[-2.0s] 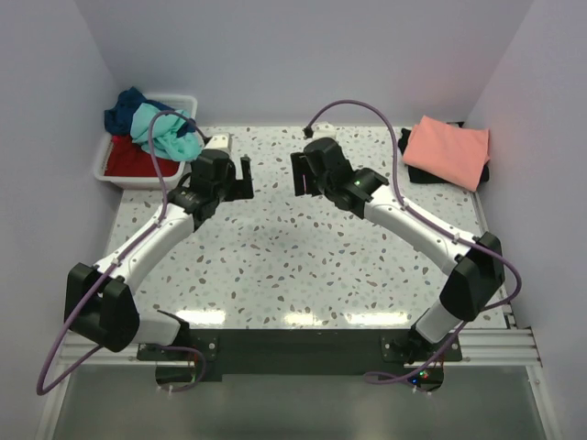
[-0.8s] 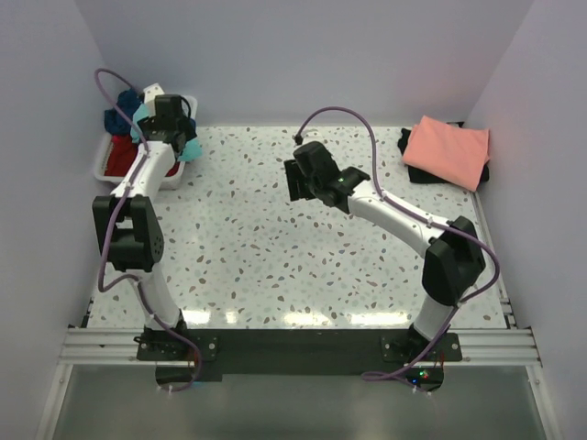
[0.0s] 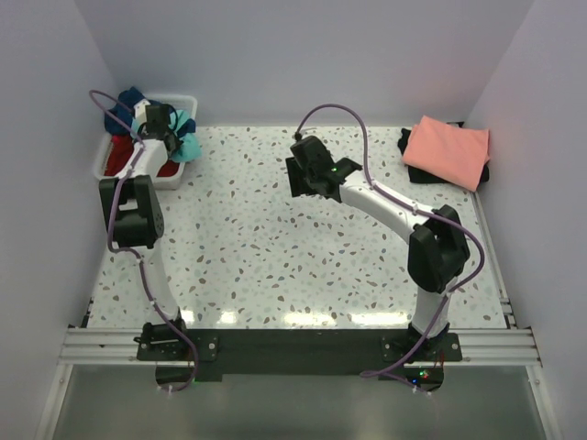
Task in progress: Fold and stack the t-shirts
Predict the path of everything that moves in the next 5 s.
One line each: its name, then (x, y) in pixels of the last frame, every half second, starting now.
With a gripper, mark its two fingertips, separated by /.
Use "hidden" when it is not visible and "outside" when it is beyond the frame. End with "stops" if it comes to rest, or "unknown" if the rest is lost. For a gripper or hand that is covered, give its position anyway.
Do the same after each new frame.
teal t-shirt: (167, 134) (165, 131) (185, 137) (254, 144) (299, 176) (285, 193) (285, 209) (283, 205) (280, 201) (280, 194) (287, 177)
robot's left gripper: (171, 148)/(171, 148) (169, 126)/(169, 126) (215, 81)/(215, 81) (243, 41)/(243, 41) (300, 93)/(300, 93) (260, 163)/(260, 163) (221, 186)/(221, 186) (216, 186)/(216, 186) (215, 184)/(215, 184) (197, 157)/(197, 157) (191, 123)/(191, 123)
robot's right gripper: (297, 188)/(317, 184) (308, 184)/(327, 181) (349, 155)/(369, 157) (361, 163)/(381, 167) (380, 161)/(399, 167) (374, 177)/(393, 182) (336, 208)/(355, 210) (321, 208)/(338, 209) (325, 209)/(325, 209) (353, 173)/(353, 173) (391, 139)/(391, 139)

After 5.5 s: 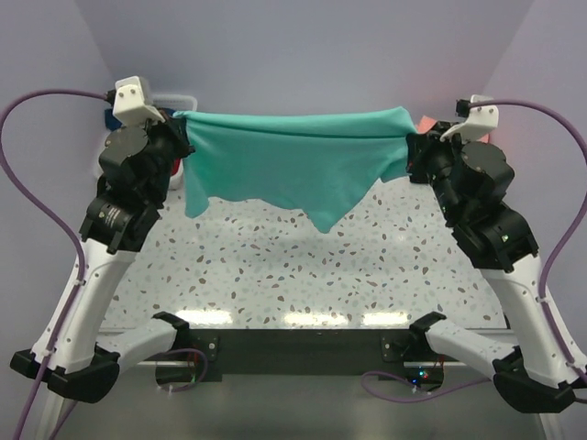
teal t-shirt: (293, 161) (297, 186) (302, 203) (300, 216) (300, 225) (299, 228) (297, 231) (297, 231) (297, 231) (297, 230) (294, 217)
robot's left gripper: (181, 117)/(181, 117) (224, 167)/(224, 167) (256, 222)/(256, 222) (289, 259)/(289, 259) (303, 276)/(305, 278) (271, 239)/(293, 253) (246, 226)/(259, 227) (231, 231)/(241, 230) (233, 239)/(242, 238) (240, 234)/(240, 234) (244, 168)/(244, 168)
robot's right gripper: (412, 134)/(412, 134) (381, 151)/(381, 151) (353, 127)/(353, 127) (329, 131)/(329, 131) (331, 146)/(331, 146) (346, 160)/(348, 160) (346, 164)/(361, 165) (347, 171)/(362, 172) (348, 171)/(362, 172) (348, 173)/(361, 174) (355, 178)/(370, 179)

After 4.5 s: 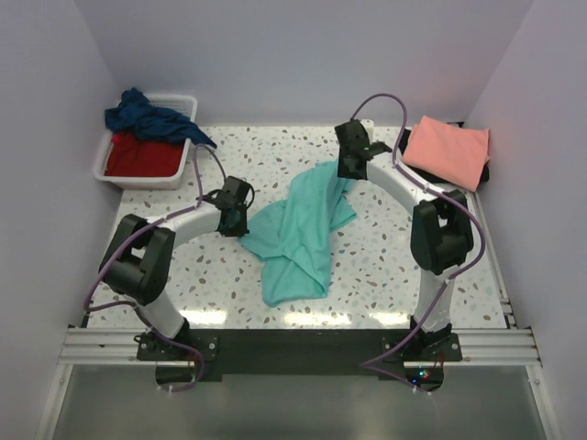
teal t-shirt: (297, 231) (295, 218) (272, 188) (258, 185) (251, 186) (249, 189) (247, 189) (246, 189) (246, 189) (246, 188) (262, 178)
robot's left gripper: (240, 234)/(240, 234) (244, 175)/(244, 175) (236, 101)/(236, 101) (212, 88)/(212, 88) (205, 106)/(205, 106) (198, 120)/(198, 120) (195, 123)/(195, 123) (191, 128)/(191, 128) (192, 131)/(192, 131) (191, 133)/(191, 133) (184, 125)/(184, 125)
robot's right gripper: (348, 173)/(361, 174) (354, 177)/(370, 179) (326, 207)/(342, 206) (277, 240)/(290, 232) (233, 263)/(244, 251) (224, 279)/(232, 266) (210, 285)/(218, 270) (211, 291)/(218, 277) (207, 282)/(214, 268) (218, 270)/(218, 270) (300, 196)/(300, 196)

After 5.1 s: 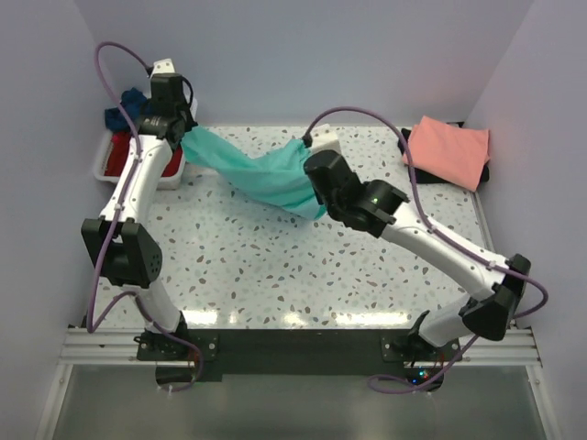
teal t-shirt: (268, 173) (288, 156) (278, 139) (273, 142) (277, 158) (277, 176) (265, 189) (272, 135) (279, 153) (279, 181) (281, 247)
robot's left gripper: (182, 121)/(182, 121) (168, 91)/(168, 91) (150, 34)/(150, 34) (129, 11)/(129, 11) (111, 49)/(111, 49) (93, 77)/(93, 77) (152, 66)/(152, 66) (113, 34)/(113, 34) (105, 67)/(105, 67) (119, 49)/(119, 49) (221, 143)/(221, 143)
robot's right gripper: (325, 179)/(325, 179) (388, 134)/(388, 134) (429, 95)/(429, 95) (441, 94)/(441, 94) (452, 113)/(452, 113) (457, 132)/(457, 132) (407, 134)/(407, 134) (424, 123)/(424, 123) (436, 136)/(436, 136) (445, 131)/(445, 131) (390, 184)/(390, 184)

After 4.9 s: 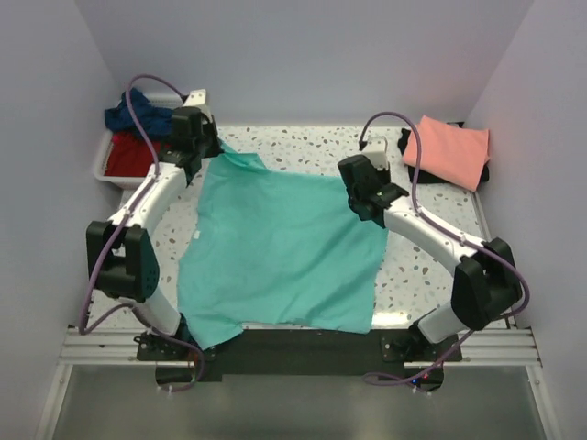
teal t-shirt: (278, 249) (304, 229) (305, 227) (305, 227) (305, 227) (304, 229) (301, 245) (298, 256) stops
robot's left gripper: (219, 141)/(219, 141) (242, 141)/(242, 141) (227, 129)/(244, 126) (228, 153)/(246, 151) (229, 196)/(247, 194) (224, 205)/(242, 203) (214, 228)/(232, 225) (212, 217)/(231, 213) (230, 184)/(248, 181) (244, 180)/(260, 178) (254, 163)/(270, 162)
robot's right gripper: (387, 185)/(387, 185) (385, 166)/(392, 166) (377, 141)/(393, 144) (349, 185)/(365, 183) (348, 206)/(366, 205) (344, 215)/(361, 215) (342, 232)/(358, 231) (345, 242)/(361, 240) (342, 222)/(359, 221) stops

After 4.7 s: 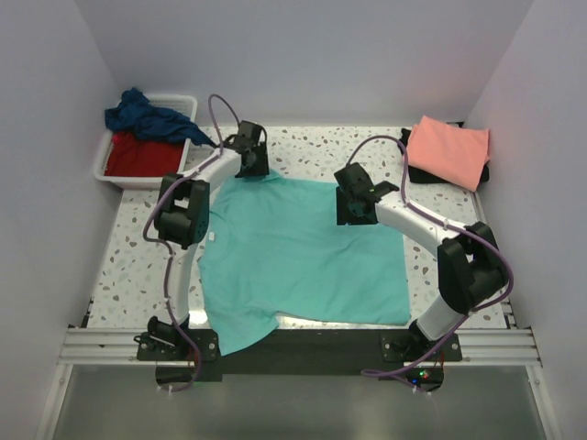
robot's left gripper: (248, 175)/(264, 173) (260, 153)/(276, 152) (262, 151)/(278, 151) (249, 148)/(266, 148) (246, 170)/(261, 170) (248, 178)/(263, 178) (256, 172)/(270, 172) (269, 163)/(283, 164) (252, 155)/(268, 155) (239, 187)/(255, 188) (239, 192)/(255, 191)
robot's right gripper: (344, 221)/(361, 221) (347, 222)/(363, 222) (347, 222)/(363, 222) (344, 224)/(359, 224) (343, 224)/(359, 224) (342, 221)/(358, 221) (342, 221)/(357, 221) (344, 222)/(360, 222) (360, 220)/(377, 221) (366, 220)/(383, 222) (362, 222)/(379, 225)

